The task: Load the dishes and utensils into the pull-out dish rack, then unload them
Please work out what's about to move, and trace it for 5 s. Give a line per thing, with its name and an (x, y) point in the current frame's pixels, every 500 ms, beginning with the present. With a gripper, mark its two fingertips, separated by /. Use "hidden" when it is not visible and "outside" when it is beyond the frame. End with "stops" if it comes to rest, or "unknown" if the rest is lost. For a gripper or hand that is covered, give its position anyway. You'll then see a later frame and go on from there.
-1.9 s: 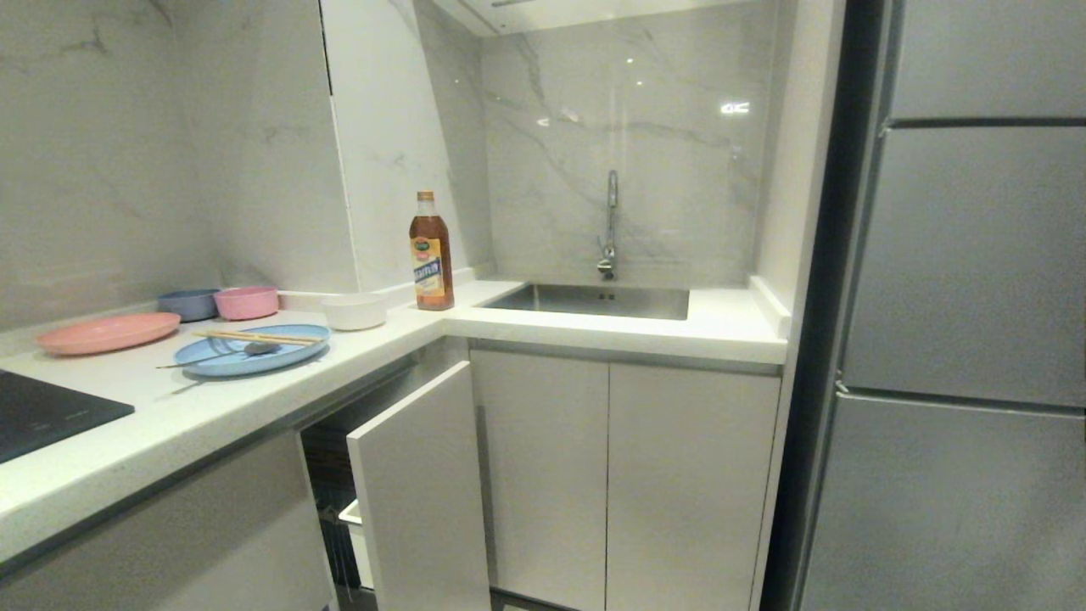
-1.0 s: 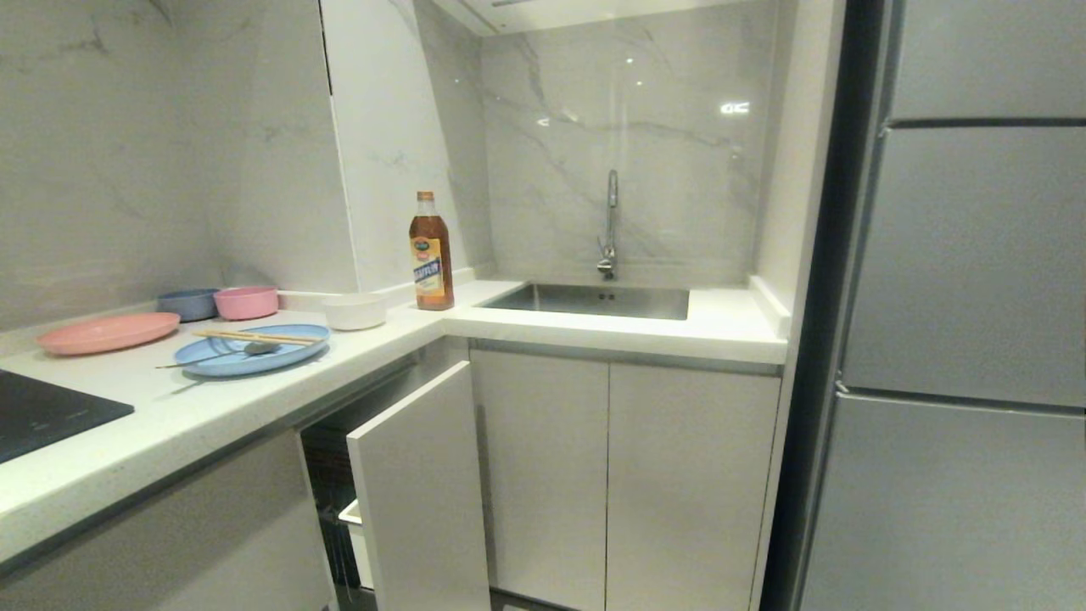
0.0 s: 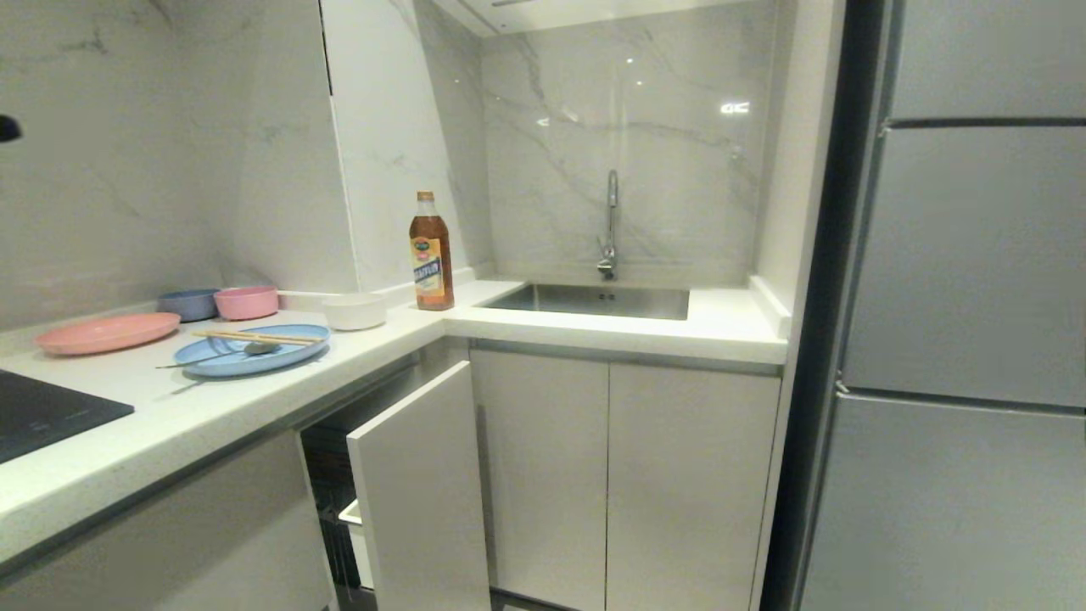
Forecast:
pull-out dish rack drawer: (401, 501) (401, 501) (401, 501) (401, 501) (401, 501) (402, 501) (418, 504) (437, 507) (459, 512) (472, 514) (475, 514)
robot's left gripper: (54, 151)/(56, 151) (281, 264)/(283, 264) (341, 347)/(343, 347) (365, 386)/(367, 386) (376, 398)/(378, 398) (390, 407)/(391, 407) (421, 410)/(422, 410) (462, 418)/(463, 418) (497, 426)/(498, 426) (529, 435)/(530, 435) (522, 429)/(524, 429)

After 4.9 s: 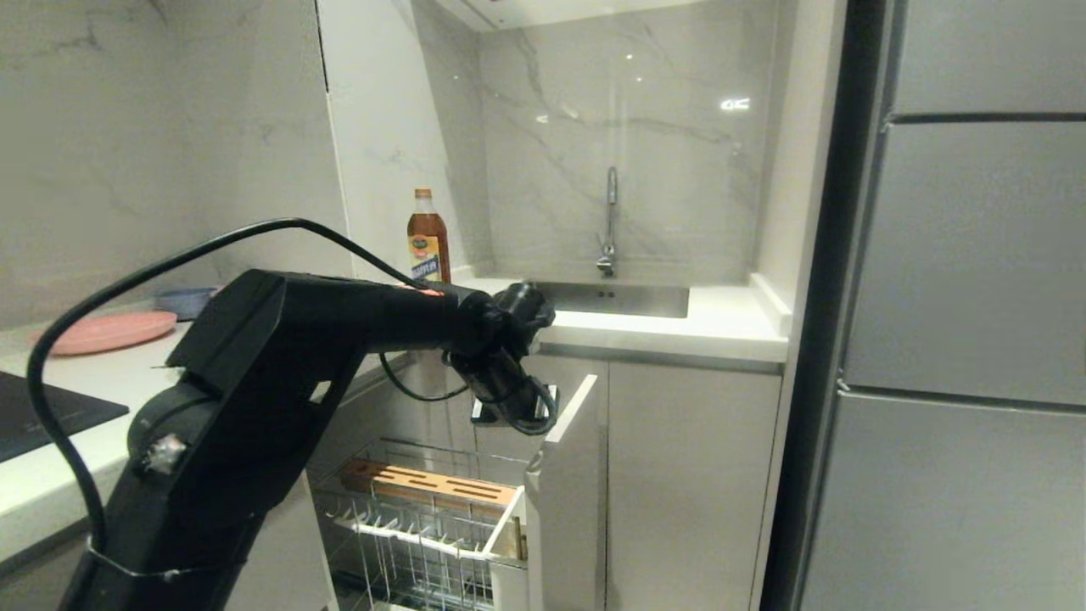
pair of wooden chopsticks: hidden (256, 338) (256, 338) (256, 338) (256, 338) (256, 338) (256, 338) (256, 338) (256, 338) (244, 328) (210, 309)
metal spoon: hidden (226, 355) (226, 355) (226, 355) (226, 355) (226, 355) (226, 355) (226, 355) (226, 355) (210, 347) (169, 333)
robot's left gripper: (527, 432)/(528, 432) (475, 355)/(476, 355) (285, 228)/(287, 227) outside outside outside outside outside outside outside outside

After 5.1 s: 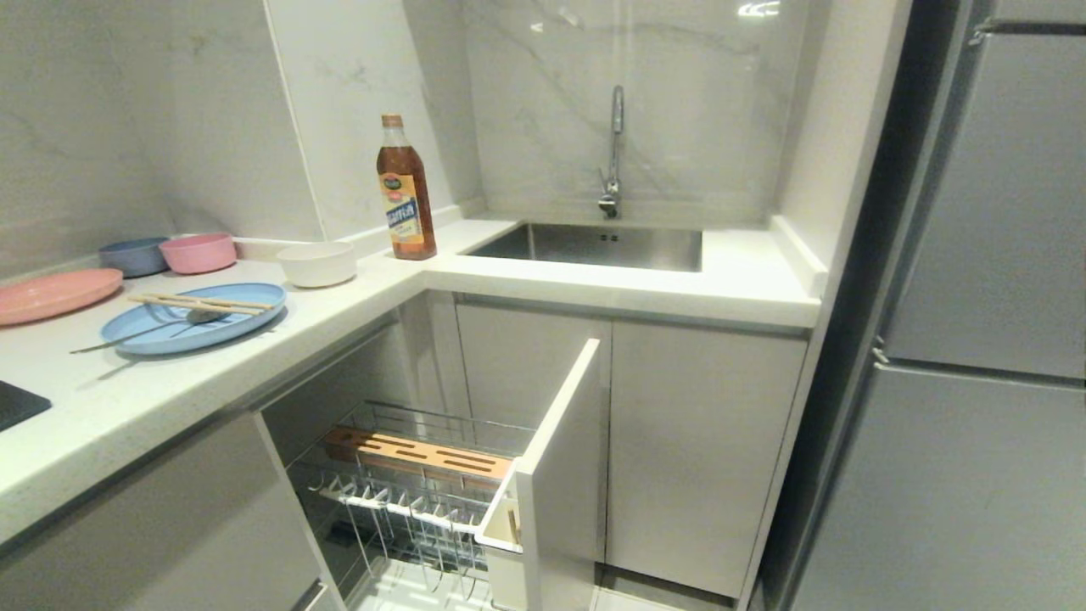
pull-out dish rack drawer: (465, 492) (458, 481) (453, 474) stops
pair of wooden chopsticks: (200, 304) (153, 282) (114, 268) stops
metal spoon: (158, 329) (108, 315) (76, 299) stops
robot's left gripper: outside outside outside outside outside outside outside (3, 211)/(5, 209) (23, 258)/(64, 229) (44, 305)/(130, 253) (69, 313)/(165, 257)

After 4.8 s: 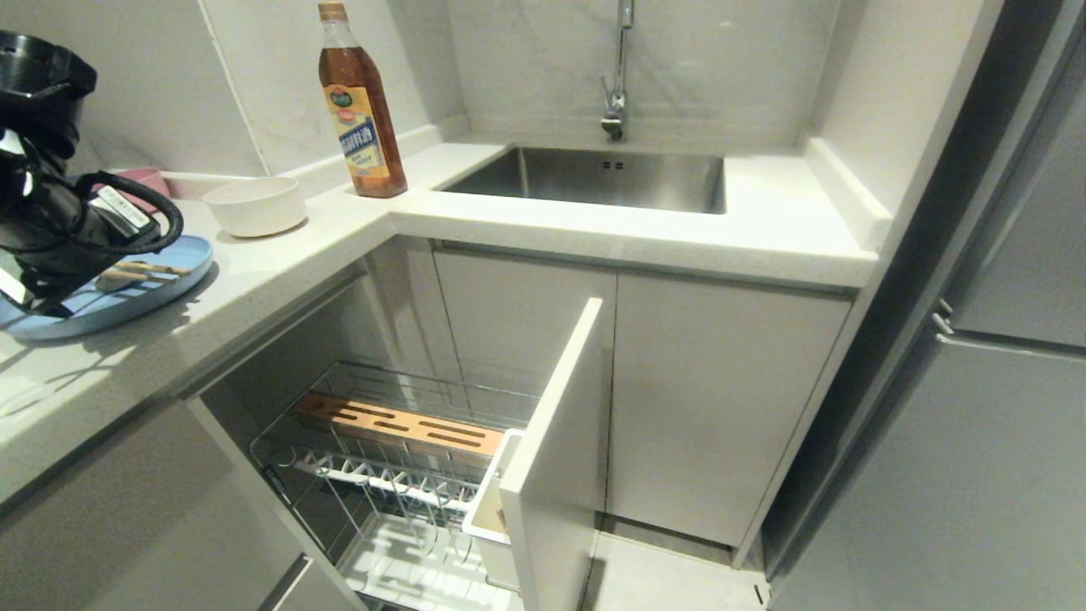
pair of wooden chopsticks: (109, 266) (109, 266) (109, 266) (109, 266) (109, 266) (29, 247) (98, 277) (189, 346) (225, 492) (319, 479) (364, 489)
robot's left gripper: (60, 312)/(154, 256) (75, 314)/(174, 257) (83, 316)/(183, 260) (115, 302)/(168, 272) (136, 289)/(146, 284) (77, 256)/(87, 250) (118, 190)/(129, 181) (188, 402)/(201, 393) (221, 528)/(235, 525) (295, 508)/(305, 510) (342, 524)/(351, 527)

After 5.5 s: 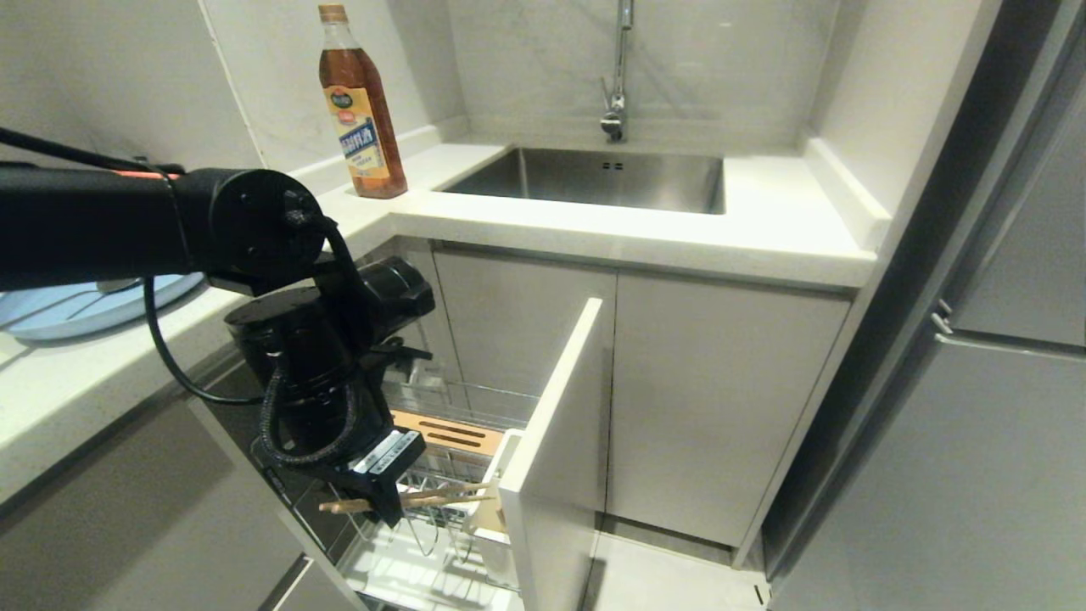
pair of wooden chopsticks: (407, 499) (439, 501) (462, 506) (469, 507) (477, 507) stops
robot's left gripper: (379, 520)/(387, 523) (404, 522)/(411, 525) (431, 522)/(438, 525) (442, 524)/(448, 526) (450, 521)/(457, 523) (450, 521)/(468, 527) (429, 511)/(479, 526) (402, 489)/(434, 500) (324, 442)/(326, 443) (38, 294)/(41, 294) outside

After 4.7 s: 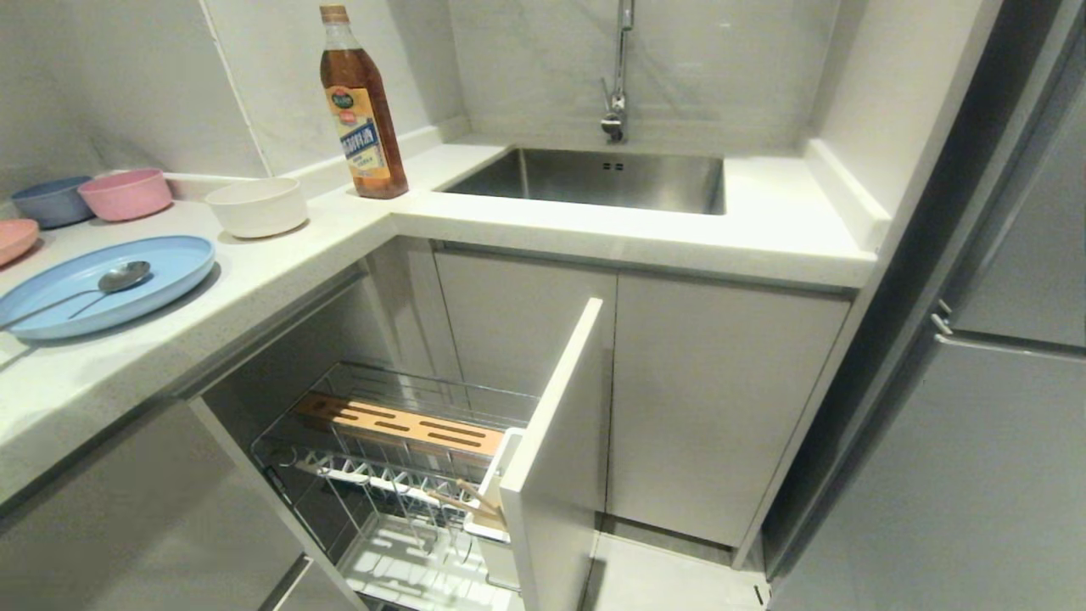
metal spoon: (80, 292) (80, 292) (80, 292) (80, 292) (80, 292) (80, 292) (79, 293) (68, 273) (46, 230) (89, 227) (231, 327)
robot's left gripper: outside outside outside outside/(50, 282) (42, 306)/(115, 301) (45, 313)/(124, 308) (57, 315)/(108, 312) (82, 314)/(85, 314) (60, 277)/(63, 277) (131, 218)/(134, 215) (292, 349)/(295, 347)

